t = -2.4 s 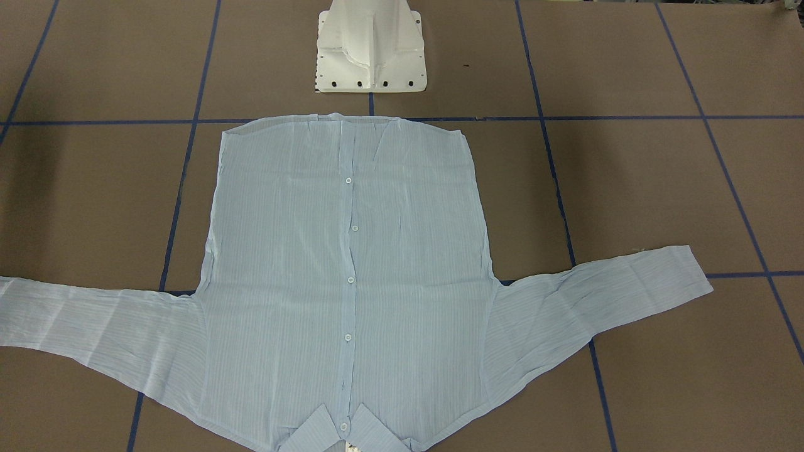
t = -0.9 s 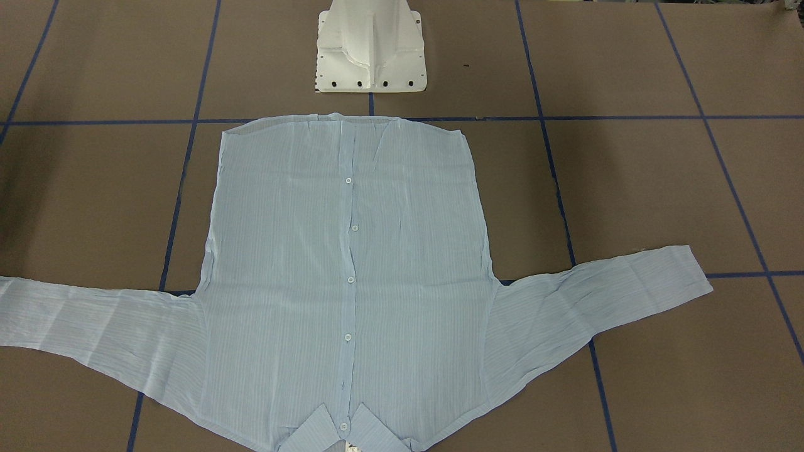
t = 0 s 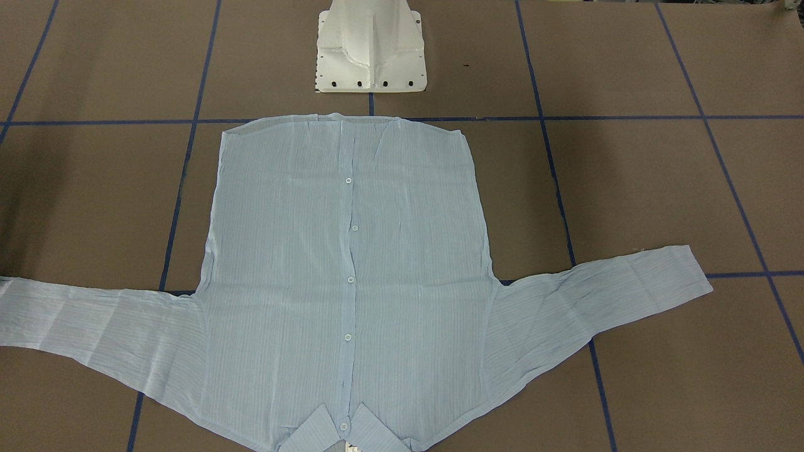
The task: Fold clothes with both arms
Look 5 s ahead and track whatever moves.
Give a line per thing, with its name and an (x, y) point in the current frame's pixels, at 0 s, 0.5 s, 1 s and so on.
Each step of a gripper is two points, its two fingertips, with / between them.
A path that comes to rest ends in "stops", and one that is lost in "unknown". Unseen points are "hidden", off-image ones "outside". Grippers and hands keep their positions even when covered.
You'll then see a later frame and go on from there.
light blue button-up shirt: (348, 291) (348, 291) (348, 291) (348, 291) (348, 291) (348, 291) (351, 291) (361, 290) (365, 290) (368, 289) (372, 289)
robot's left gripper: outside outside outside outside outside outside outside outside outside outside outside/(778, 196)
robot's right gripper: outside outside outside outside outside outside outside (147, 307)/(146, 307) (290, 314)/(289, 314) (365, 309)/(364, 309) (403, 306)/(388, 301)

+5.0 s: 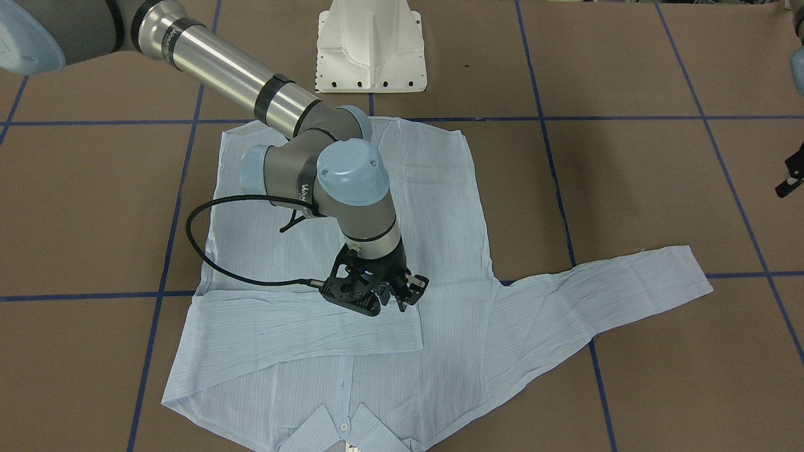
light blue button-up shirt: (372, 289) (372, 289) (372, 289) (371, 289) (368, 289) (365, 289) (360, 288) (352, 287) stops
robot's left gripper: outside/(780, 195) (752, 252)/(708, 244) (724, 279)/(683, 273) (707, 287)/(673, 282) (694, 287)/(681, 285) (670, 286)/(669, 285) (573, 274)/(572, 274) (406, 266)/(405, 267) (327, 257)/(310, 260) (324, 217)/(275, 223) (392, 182)/(351, 179)
robot's right gripper: (402, 306)/(388, 302) (446, 291)/(401, 278) (442, 281)/(396, 270) (436, 281)/(391, 270) (434, 282)/(389, 271) (415, 283)/(372, 272) (294, 287)/(251, 278) (206, 296)/(165, 287) (182, 295)/(143, 286) (191, 265)/(156, 256) (209, 183)/(178, 175)

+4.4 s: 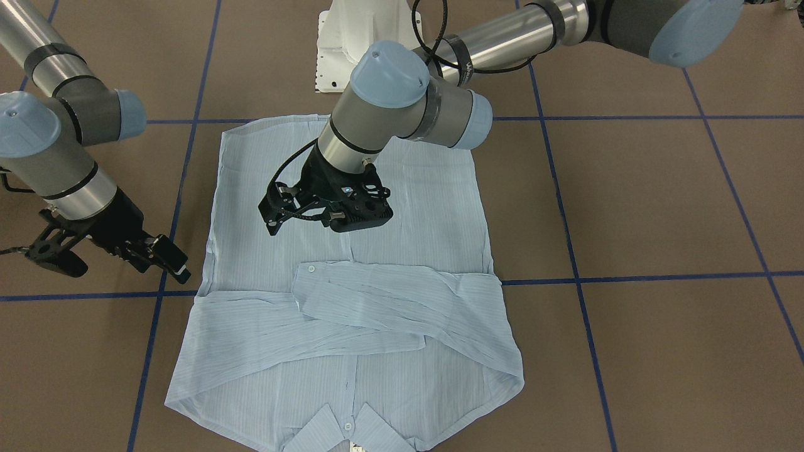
robot's left gripper: (322, 225)/(273, 232) (379, 185)/(337, 183) (426, 182)/(385, 174) (435, 176)/(394, 165) (439, 174)/(399, 164) (440, 174)/(400, 164) (440, 174)/(400, 164) (458, 166)/(420, 158) (485, 132)/(454, 133) (480, 130)/(452, 134) (470, 132)/(448, 135)
robot's right gripper: (187, 278)/(150, 269) (209, 195)/(177, 187) (212, 142)/(183, 131) (239, 139)/(211, 126) (251, 146)/(226, 134) (239, 148)/(216, 136) (230, 145)/(224, 142) (225, 137)/(225, 137) stops

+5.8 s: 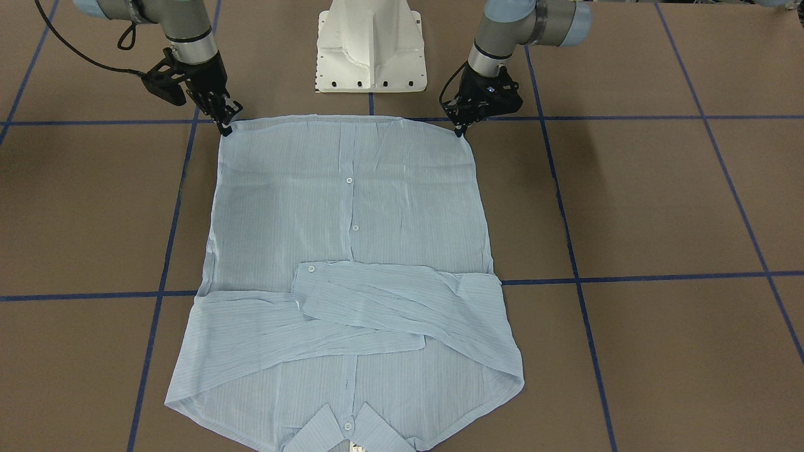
light blue button-up shirt: (347, 286) (346, 269) (345, 253) (344, 236) (345, 266) (347, 298) (347, 302) stops
robot's left gripper: (459, 136)/(456, 137) (457, 128)/(457, 128) (445, 81)/(445, 82) (445, 59)/(445, 59) (471, 134)/(471, 134) (481, 220)/(481, 220) (489, 291)/(489, 292) (503, 317)/(503, 317) (510, 327)/(507, 328) (523, 326)/(502, 333) (523, 325)/(501, 331)
robot's right gripper: (227, 136)/(227, 136) (228, 134)/(228, 134) (224, 91)/(224, 91) (212, 77)/(212, 77) (201, 157)/(201, 157) (192, 247)/(192, 247) (193, 318)/(193, 318) (193, 356)/(193, 356) (197, 367)/(192, 363) (209, 332)/(182, 310) (223, 285)/(195, 264)

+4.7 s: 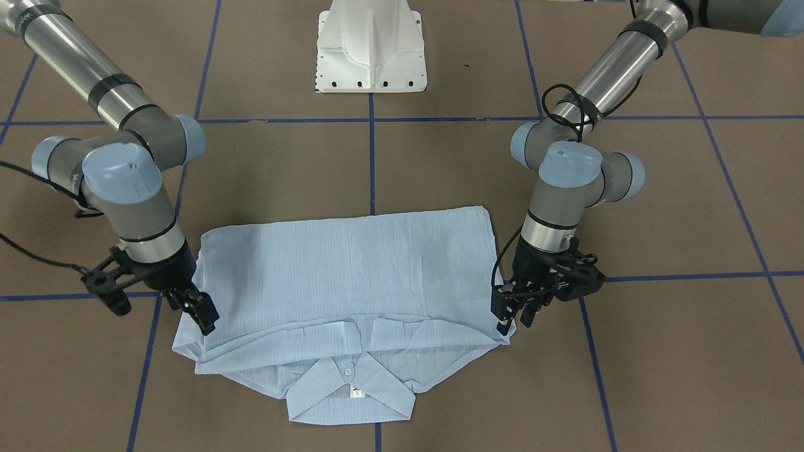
light blue button-up shirt: (347, 305) (346, 305) (346, 304) (343, 298) (327, 256) (316, 224) (311, 201) (310, 188) stops
robot's left gripper: (524, 326)/(502, 333) (523, 324)/(501, 331) (523, 323)/(501, 330) (520, 322)/(497, 329) (511, 316)/(488, 323) (492, 284)/(469, 287) (464, 236)/(442, 237) (450, 198)/(426, 202) (451, 193)/(425, 201) (447, 192)/(422, 200) (447, 198)/(425, 205)
robot's right gripper: (219, 305)/(189, 283) (224, 278)/(196, 258) (216, 264)/(207, 258) (205, 209)/(205, 209) (217, 149)/(217, 149) (255, 64)/(255, 64) (267, 41)/(248, 33) (227, 118)/(200, 102) (210, 149)/(182, 134) (208, 153)/(180, 137) (208, 157)/(180, 141)

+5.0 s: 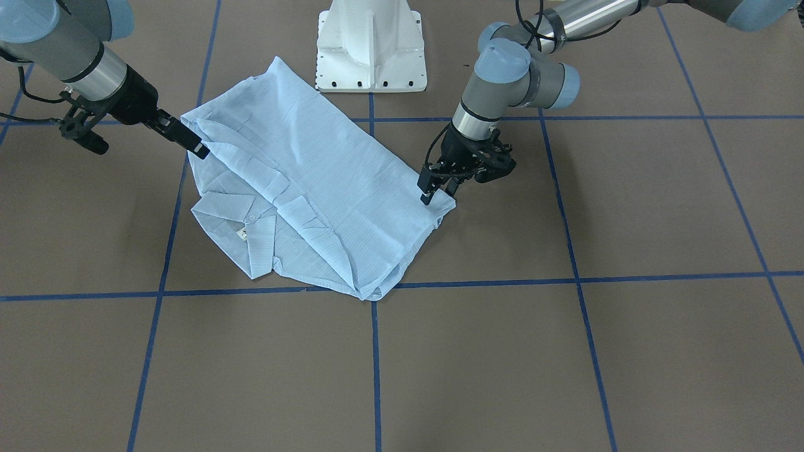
light blue button-up shirt: (312, 188) (331, 210) (351, 231) (368, 251) (384, 270) stops
robot's left gripper: (447, 198)/(425, 205) (445, 210)/(438, 212) (474, 277)/(474, 277) (484, 365)/(483, 365) (501, 326)/(478, 329) (526, 283)/(488, 282) (530, 281)/(492, 281) (533, 280)/(495, 280) (532, 280)/(495, 280) (531, 279)/(493, 279) (530, 275)/(491, 274)
robot's right gripper: (207, 157)/(180, 141) (210, 161)/(183, 145) (211, 161)/(183, 145) (227, 163)/(198, 148) (303, 171)/(270, 163) (345, 158)/(305, 155) (356, 153)/(316, 158) (352, 159)/(314, 167) (330, 166)/(291, 174) (268, 157)/(227, 164) (276, 157)/(233, 162)

